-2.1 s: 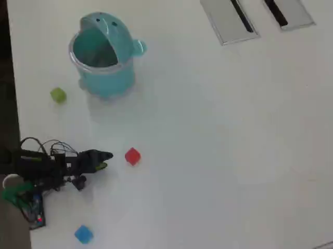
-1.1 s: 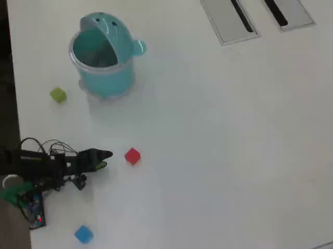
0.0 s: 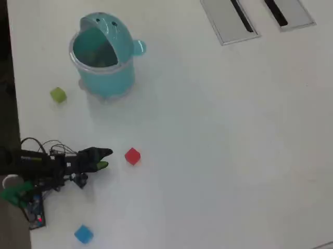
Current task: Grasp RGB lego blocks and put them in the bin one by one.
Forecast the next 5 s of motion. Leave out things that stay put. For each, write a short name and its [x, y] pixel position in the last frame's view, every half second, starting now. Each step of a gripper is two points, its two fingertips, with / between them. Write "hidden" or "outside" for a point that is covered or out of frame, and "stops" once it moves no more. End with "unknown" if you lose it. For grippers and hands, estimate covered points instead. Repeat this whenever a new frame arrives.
red block: [133, 156] [133, 156] [133, 156] [133, 156] [133, 156] [133, 156] [133, 156] [134, 157] [137, 157] [131, 148] [116, 129]
gripper: [111, 155]/[107, 162] [109, 139]/[110, 148] [107, 136]/[110, 146] [106, 136]/[110, 146] [111, 139]/[115, 149] [127, 148]/[129, 157] [129, 155]/[131, 164] [134, 157]/[137, 166] [142, 157]/[144, 165] [136, 143]/[138, 148] [118, 121]/[121, 125]

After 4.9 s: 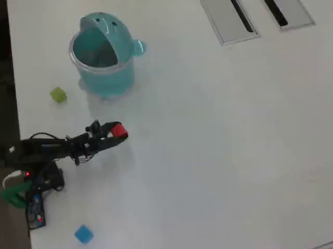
red block: [119, 131] [103, 118] [87, 97] [78, 71] [84, 60] hidden hidden hidden hidden hidden hidden
gripper: [123, 125]/[125, 130] [104, 109]/[108, 114] [87, 85]/[93, 89] [78, 63]/[84, 66] [83, 53]/[89, 55] [87, 40]/[94, 42] [82, 39]/[91, 41] [78, 44]/[88, 45] [71, 63]/[81, 63] [64, 77]/[74, 78] [49, 93]/[60, 92]

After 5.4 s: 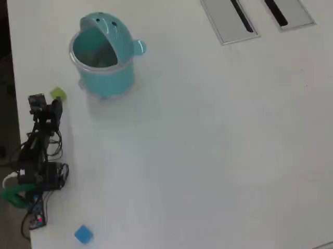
green block: [58, 95] [58, 95] [58, 95] hidden hidden [59, 93] [58, 90] [54, 83] [58, 71] [69, 56] [80, 41]
gripper: [44, 101]/[54, 99] [43, 94]/[53, 92] [47, 95]/[57, 92] [50, 93]/[60, 91] [52, 94]/[62, 92] [55, 95]/[63, 93] [56, 90]/[62, 89] [50, 80]/[56, 79] [52, 72]/[58, 72] [62, 44]/[68, 44] [77, 35]/[83, 36]

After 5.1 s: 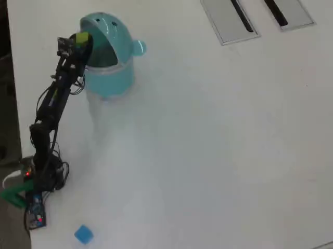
green block: [82, 38] [106, 64] stops
gripper: [82, 34]/[88, 35] [87, 38]/[94, 38] [85, 46]/[94, 47] [86, 53]/[96, 56] [88, 65]/[97, 69] [99, 85]/[106, 91] [118, 107]/[121, 117] [124, 149]/[121, 162] [124, 177]/[118, 189] [115, 198]/[107, 208] [103, 205]/[94, 215]

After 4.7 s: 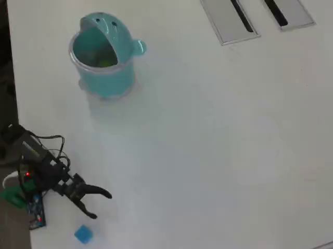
blue block: [84, 234] [84, 234] [84, 234] [84, 234] [84, 234] [84, 234] [85, 235] hidden [103, 237] [111, 216] [119, 191]
gripper: [110, 203]/[101, 213] [100, 208]/[90, 217] [90, 210]/[81, 218] [88, 223]/[78, 231] [90, 235]/[80, 243] [91, 234]/[81, 241] [90, 232]/[81, 240] [89, 236]/[83, 240] [103, 232]/[98, 237] [122, 218]/[117, 223] [126, 188]/[123, 195]

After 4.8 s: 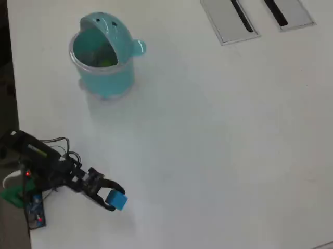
blue block: [117, 200] [121, 175] [119, 136] [102, 94] [88, 59] hidden hidden hidden hidden hidden hidden
gripper: [124, 198]/[120, 205] [130, 174]/[127, 180] [126, 133]/[127, 138] [101, 93]/[105, 96] [88, 51]/[93, 52] [86, 42]/[92, 43] [78, 40]/[88, 41] [83, 58]/[93, 61] [85, 76]/[94, 81] [110, 99]/[116, 110] [117, 116]/[121, 128]

